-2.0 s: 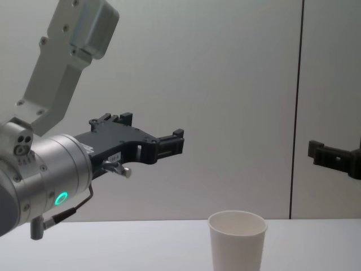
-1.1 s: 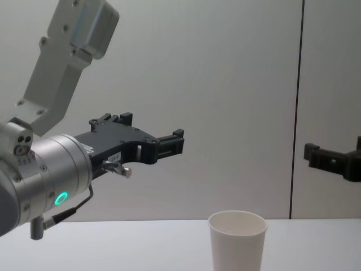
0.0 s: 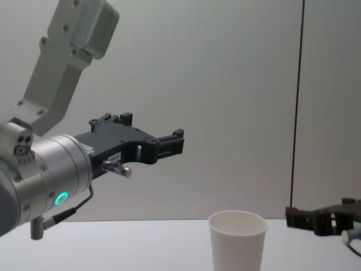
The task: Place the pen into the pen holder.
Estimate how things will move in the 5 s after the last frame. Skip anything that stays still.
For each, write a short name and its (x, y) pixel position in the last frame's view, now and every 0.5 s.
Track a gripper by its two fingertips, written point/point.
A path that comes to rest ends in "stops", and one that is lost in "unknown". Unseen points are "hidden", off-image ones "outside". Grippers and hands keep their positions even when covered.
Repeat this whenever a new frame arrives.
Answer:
black marker with red ends: hidden hidden hidden hidden hidden hidden hidden (322, 270) (310, 220) (287, 179) (267, 166)
right gripper: (290, 212)/(347, 203) (303, 241)/(359, 233) (303, 265)/(358, 259) outside outside outside outside (312, 265)/(324, 261) (298, 210)/(311, 207) (277, 170)/(290, 165) (258, 157)/(271, 153)

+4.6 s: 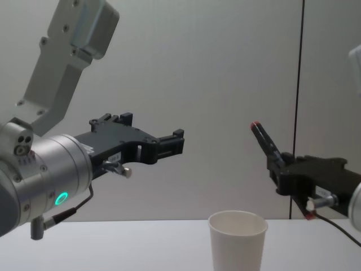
black marker with red ends: (283, 171) (264, 165) (245, 160) (237, 170) (230, 186) (227, 226) (247, 237) (230, 235) (244, 237) (234, 236) (242, 237)
right gripper: (273, 161)/(286, 157) (255, 156)/(267, 152) (236, 151)/(249, 147) (229, 162)/(240, 158) (220, 173)/(234, 167) (209, 180)/(237, 169) (201, 184)/(244, 169) (214, 174)/(259, 161) (256, 165)/(307, 158) (293, 167)/(348, 162) (308, 169)/(360, 165)

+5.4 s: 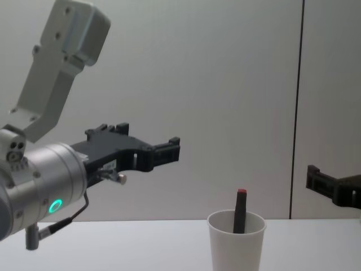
left gripper: (124, 128)/(175, 142) (111, 161)/(162, 171) (105, 194)/(154, 203) (99, 229)/(148, 236) (94, 258)/(142, 265) outside outside outside outside outside outside

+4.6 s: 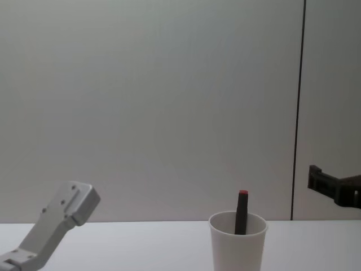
black and clear ballpoint pen: hidden hidden (117, 260) (117, 232) (119, 185) (128, 141) (158, 111) (177, 101) (190, 102) (200, 104) (201, 104)
left gripper: outside outside (104, 262)/(115, 265) (103, 234)/(114, 237) (104, 189)/(115, 193) (113, 145)/(125, 149) (141, 118)/(152, 123) (159, 108)/(171, 113) (171, 110)/(183, 115) (181, 112)/(193, 117) (182, 112)/(194, 117)
right gripper: (314, 170)/(360, 167) (314, 170)/(360, 167) (314, 170)/(360, 167) (314, 170)/(360, 167) (314, 170)/(360, 167) (314, 170)/(360, 167) (314, 170)/(360, 167) (308, 170)/(357, 166) (297, 169)/(350, 164) (283, 166)/(338, 160) (253, 151)/(302, 149)

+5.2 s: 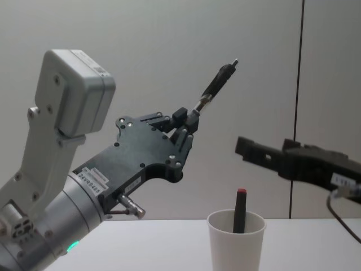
black and clear ballpoint pen: (201, 104) (201, 104) (201, 104) (201, 104) (201, 104) (201, 104) (201, 104) (201, 104) (200, 101) (198, 98) (197, 95)
left gripper: (183, 112)/(195, 117) (183, 112)/(195, 117) (183, 112)/(195, 117) (183, 112)/(195, 117) (183, 112)/(195, 117) (183, 112)/(195, 117) (183, 112)/(195, 117) (183, 112)/(195, 117) (182, 111)/(194, 116) (182, 111)/(196, 120) (175, 105)/(208, 127)
right gripper: (241, 145)/(288, 145) (235, 103)/(281, 120) (234, 90)/(271, 108) (212, 98)/(249, 117) (208, 79)/(242, 107) (204, 76)/(240, 104) (203, 77)/(234, 102) (208, 77)/(223, 89) (209, 70)/(218, 77) (208, 59)/(215, 65) (206, 53)/(213, 59)

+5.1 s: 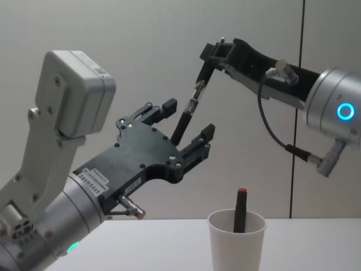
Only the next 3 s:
black and clear ballpoint pen: (196, 95) (200, 95) (214, 100) (237, 113) (244, 151) (246, 194) (248, 237)
left gripper: (173, 103)/(211, 128) (166, 100)/(216, 133) stops
right gripper: (206, 52)/(213, 58) (209, 52)/(215, 58) (220, 58)/(227, 62) (237, 74)/(245, 74) (231, 89)/(250, 86) (220, 104)/(250, 99) (209, 118)/(251, 112)

